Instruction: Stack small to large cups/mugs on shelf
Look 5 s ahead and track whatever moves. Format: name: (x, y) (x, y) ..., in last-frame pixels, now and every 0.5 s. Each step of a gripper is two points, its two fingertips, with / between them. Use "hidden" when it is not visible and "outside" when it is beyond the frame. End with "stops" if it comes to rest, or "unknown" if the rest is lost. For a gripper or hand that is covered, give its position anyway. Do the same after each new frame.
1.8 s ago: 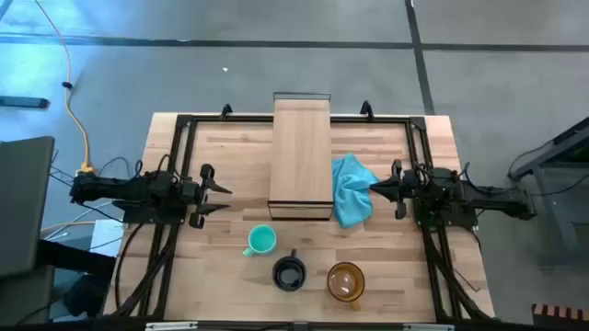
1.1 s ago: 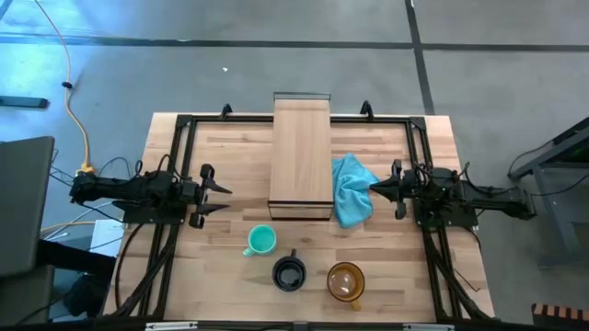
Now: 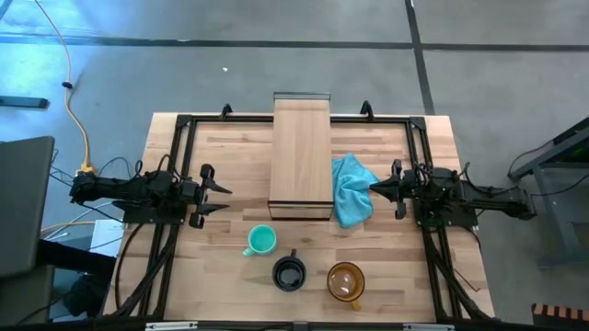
robot's left gripper: (232, 194)/(230, 206) (232, 194)/(230, 206) (230, 197)/(226, 205) (226, 186)/(221, 193) (228, 184)/(224, 191) (233, 194)/(230, 198) (233, 188)/(231, 193) (233, 200)/(230, 205) (237, 205)/(235, 210) (235, 196)/(232, 202) (232, 192)/(229, 198)
robot's right gripper: (369, 188)/(369, 187) (369, 188)/(369, 187) (369, 188)/(369, 187) (371, 185)/(370, 184) (369, 186)/(369, 186) (369, 186)/(369, 186) (369, 186)/(369, 186) (369, 187)/(369, 186) (373, 192)/(373, 191) (378, 194)/(377, 193) (364, 222)/(363, 220)

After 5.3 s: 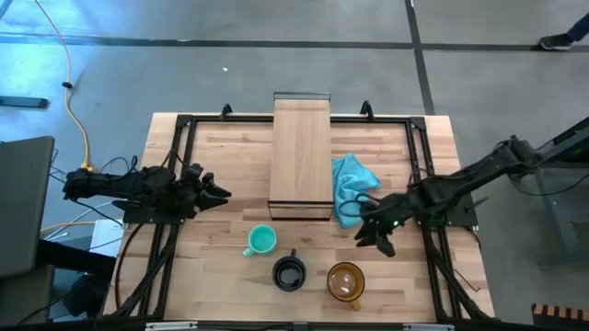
robot's right gripper: (356, 247)/(354, 241) (348, 268)/(347, 263) (347, 273)/(346, 268) (348, 264)/(348, 258) (350, 266)/(350, 260) (356, 268)/(357, 262) (350, 270)/(352, 265) (347, 273)/(349, 267) (348, 273)/(350, 268) (348, 271)/(348, 270) (343, 257)/(343, 257)

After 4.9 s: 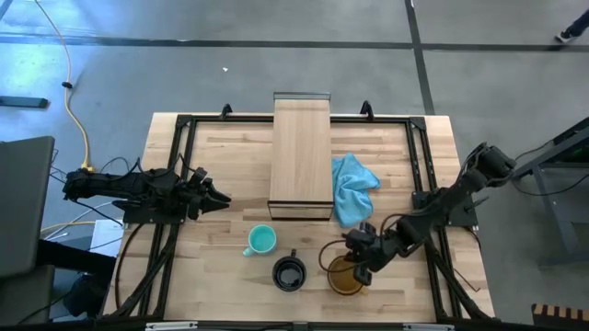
amber glass mug: (347, 276) (343, 273) (343, 255) (343, 236) (344, 194) (342, 155) (334, 134) (325, 127) (313, 115) (310, 111) (308, 110)
robot's left gripper: (231, 201)/(229, 206) (231, 201)/(229, 206) (231, 201)/(229, 206) (231, 201)/(229, 206) (231, 199)/(230, 203) (231, 196)/(231, 200) (232, 192)/(231, 195) stops
robot's right gripper: (345, 260)/(345, 259) (339, 257)/(339, 257) (333, 247)/(333, 247) (334, 222)/(334, 222) (339, 172)/(339, 172) (334, 138)/(334, 138) (327, 120)/(327, 120) (317, 113)/(317, 113) (307, 97)/(307, 97) (305, 96)/(305, 96) (307, 90)/(307, 90)

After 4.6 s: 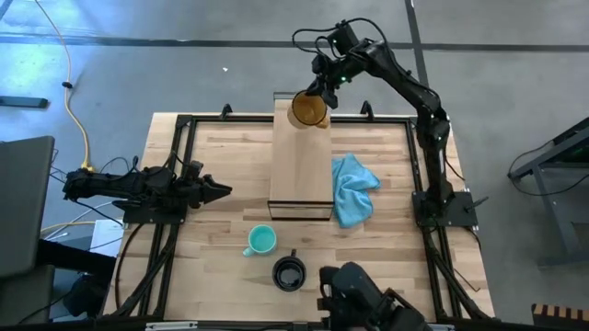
robot's right gripper: (306, 94)/(306, 94) (306, 90)/(306, 90) (304, 95)/(304, 95) (303, 94)/(304, 92) (304, 93)/(304, 91) (302, 93)/(302, 92) (302, 96)/(302, 95) (305, 91)/(306, 89) (311, 106)/(311, 103) (322, 116)/(323, 113) (325, 123)/(327, 116)

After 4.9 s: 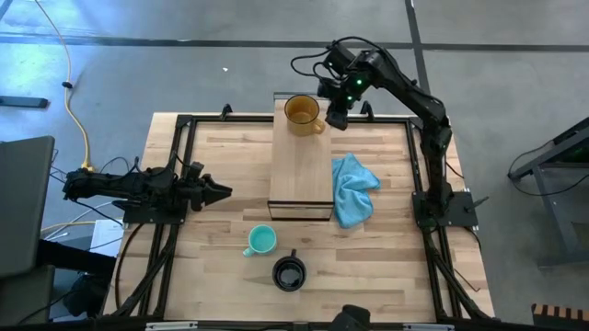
robot's right gripper: (326, 122)/(327, 116) (320, 132)/(323, 126) (319, 127)/(323, 121) (316, 127)/(320, 120) (314, 125)/(318, 118) (313, 126)/(318, 118) (312, 128)/(317, 120) (315, 127)/(321, 119) (320, 138)/(325, 130) (313, 130)/(318, 122) (319, 127)/(323, 119)

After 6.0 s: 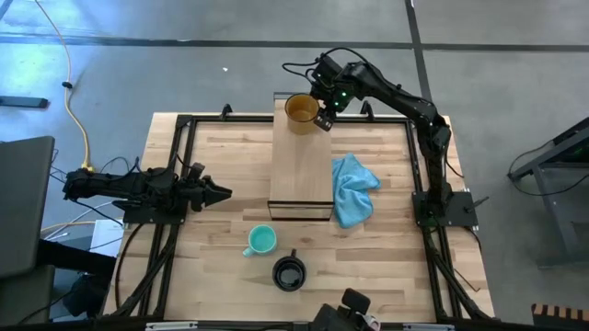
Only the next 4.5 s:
robot's left gripper: (232, 192)/(231, 196) (232, 192)/(231, 196) (232, 192)/(231, 196) (232, 195)/(231, 198) (232, 195)/(231, 198) (232, 196)/(231, 199) (228, 210)/(224, 213) (221, 224)/(217, 225) (224, 229)/(221, 231) (223, 233)/(220, 237)
robot's right gripper: (321, 118)/(326, 110) (325, 123)/(329, 115) (344, 124)/(349, 116) (357, 130)/(359, 122) (379, 165)/(373, 154) (357, 205)/(349, 191) (329, 243)/(325, 231) (327, 250)/(325, 240) (314, 257)/(312, 246) (299, 260)/(299, 249)

